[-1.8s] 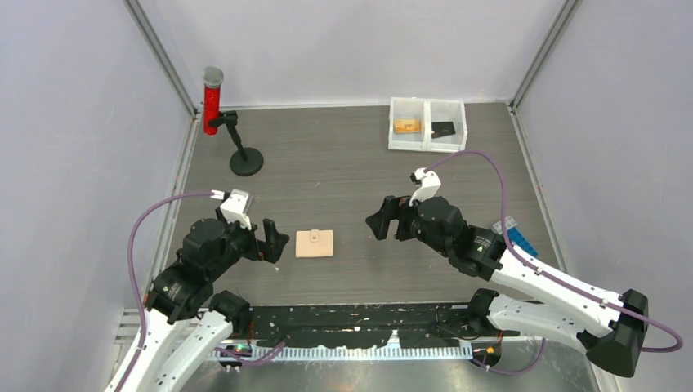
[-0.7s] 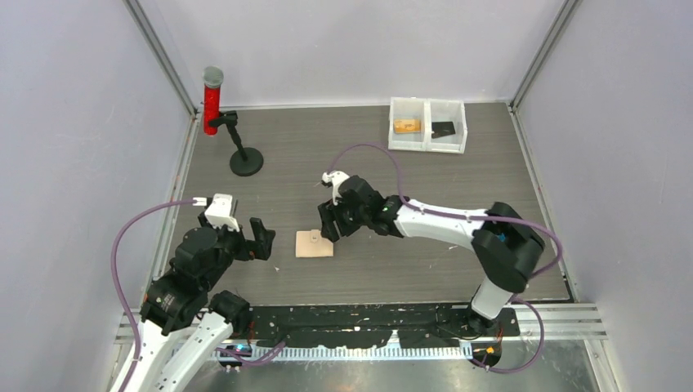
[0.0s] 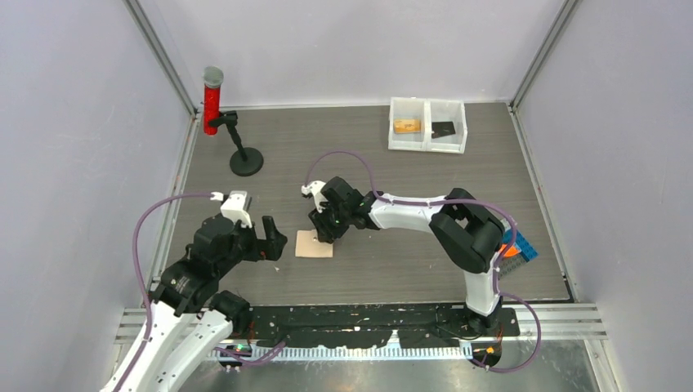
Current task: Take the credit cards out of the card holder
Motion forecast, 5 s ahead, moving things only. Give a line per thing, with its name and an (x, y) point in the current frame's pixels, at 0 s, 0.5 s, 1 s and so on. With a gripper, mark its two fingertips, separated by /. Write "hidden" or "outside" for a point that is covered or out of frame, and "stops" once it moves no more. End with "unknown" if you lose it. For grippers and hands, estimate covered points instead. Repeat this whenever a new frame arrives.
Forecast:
tan card holder: (314, 244) (342, 249) (350, 257) (351, 258) (349, 257) (350, 254) (350, 254) (350, 254) (350, 254) (349, 257) (348, 261)
robot's left gripper: (255, 235)/(286, 237) (282, 243)/(307, 241) (296, 249)/(317, 246) (296, 255)/(317, 250) (297, 257)/(317, 251) (297, 257)/(317, 252) (293, 256)/(313, 252) (293, 258)/(313, 254) (299, 258)/(317, 253) (302, 257)/(320, 251) (311, 249)/(330, 245)
robot's right gripper: (321, 239)/(327, 233) (353, 245)/(354, 245) (369, 255)/(378, 253) (355, 256)/(364, 250) (351, 254)/(359, 249) (355, 253)/(356, 253) (347, 246)/(357, 241) (349, 250)/(359, 245) (353, 247)/(353, 247) (348, 248)/(349, 248) (345, 253)/(345, 253)

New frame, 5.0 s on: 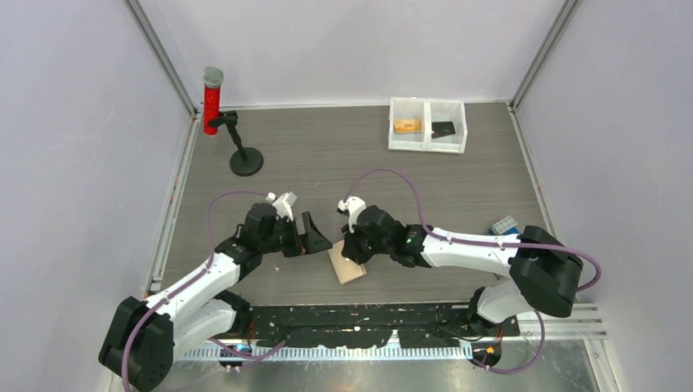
tan card holder: (348, 261) (348, 263) (348, 263) (348, 263) (348, 264) (348, 266) (349, 269) (352, 273) (354, 276) (351, 274) (349, 268)
robot's left gripper: (312, 248)/(331, 244) (313, 250)/(331, 246) (304, 255)/(323, 251) (304, 258)/(322, 254) (310, 259)/(327, 254) (325, 260)/(340, 255) (340, 257)/(341, 257) (347, 262)/(348, 261) (347, 265)/(348, 264) (343, 262)/(345, 261) (340, 258)/(342, 258)
robot's right gripper: (343, 253)/(344, 253) (344, 250)/(350, 245) (346, 259)/(355, 255) (350, 257)/(351, 257) (352, 259)/(353, 259) (350, 259)/(350, 259) (351, 260)/(351, 259) (350, 266)/(360, 261) (354, 273)/(364, 268) (357, 266)/(358, 266) (377, 265)/(377, 265)

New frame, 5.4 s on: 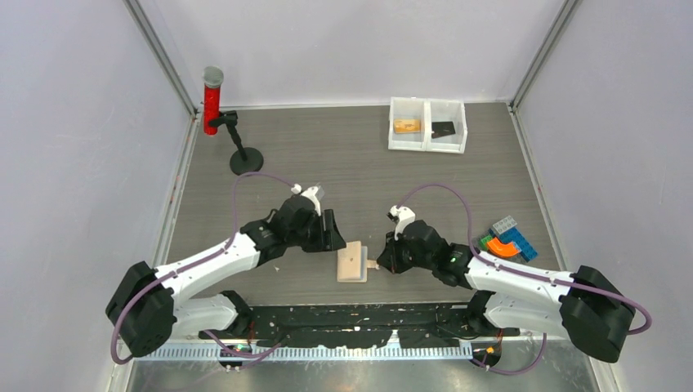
robot's left gripper: (330, 245)/(344, 244) (324, 248)/(347, 248) (330, 249)/(353, 249) (333, 254)/(354, 254) (331, 252)/(345, 252) (329, 257)/(332, 257) (331, 264)/(332, 264) (337, 263)/(337, 263) (338, 263)/(338, 263) (334, 263)/(344, 262) (327, 257)/(348, 253)
robot's right gripper: (379, 260)/(380, 260) (375, 259)/(375, 258) (369, 255)/(369, 255) (369, 255)/(369, 255) (383, 253)/(383, 253) (383, 245)/(392, 242) (370, 251)/(382, 247) (364, 256)/(378, 253) (354, 259)/(366, 255) (347, 263)/(356, 260) (343, 266)/(350, 262)

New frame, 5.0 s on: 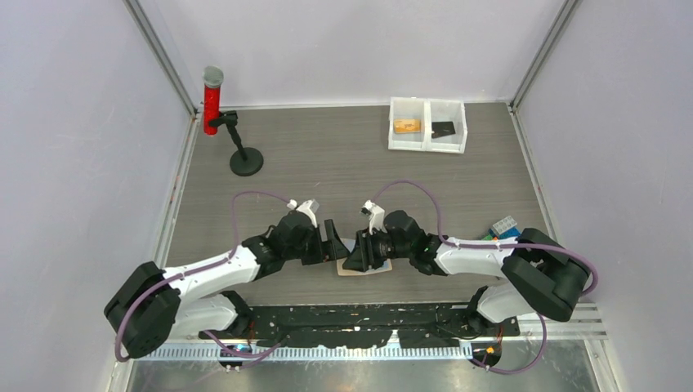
robot's left gripper: (328, 256)/(348, 252) (338, 255)/(345, 254) (342, 255)/(343, 255) (337, 257)/(341, 256) (332, 252)/(342, 251) (355, 249)/(362, 249) stops
robot's right gripper: (343, 266)/(350, 263) (347, 268)/(354, 264) (367, 255)/(379, 251) (370, 251)/(377, 249) (365, 253)/(369, 252) (366, 254)/(369, 254) (372, 252)/(375, 251) stops

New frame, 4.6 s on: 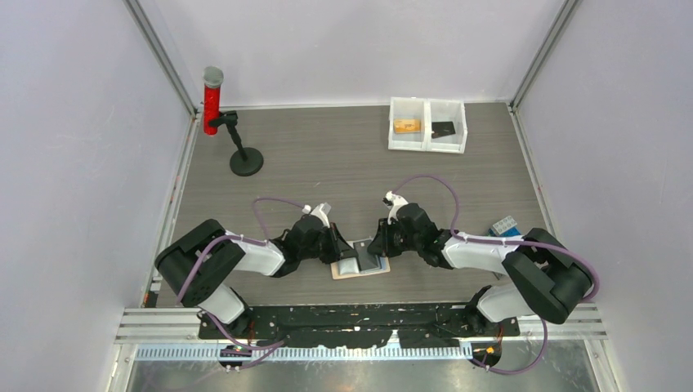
black credit card: (366, 256) (366, 256) (366, 256) (365, 256) (362, 256) (359, 257) (355, 258) stops

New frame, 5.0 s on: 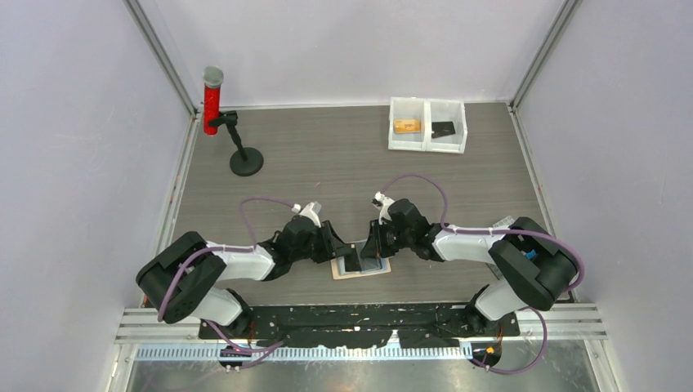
black credit card: (352, 258) (351, 258) (353, 256) (348, 253) (343, 243) (345, 252) (349, 266) (349, 278) (348, 282) stops
robot's left gripper: (344, 252)/(351, 249) (345, 251)/(350, 249) (349, 251)/(352, 249) (344, 248)/(344, 248) (336, 238)/(336, 238) (345, 238)/(345, 238) (338, 242)/(344, 242) (338, 249)/(348, 252) (343, 264)/(348, 267) (342, 258)/(348, 263) (347, 268)/(347, 268)
robot's right gripper: (362, 254)/(363, 254) (362, 255)/(363, 254) (362, 255)/(363, 254) (364, 253)/(365, 253) (358, 243)/(367, 239) (352, 246)/(360, 239) (356, 254)/(357, 254) (354, 280)/(354, 279) stops

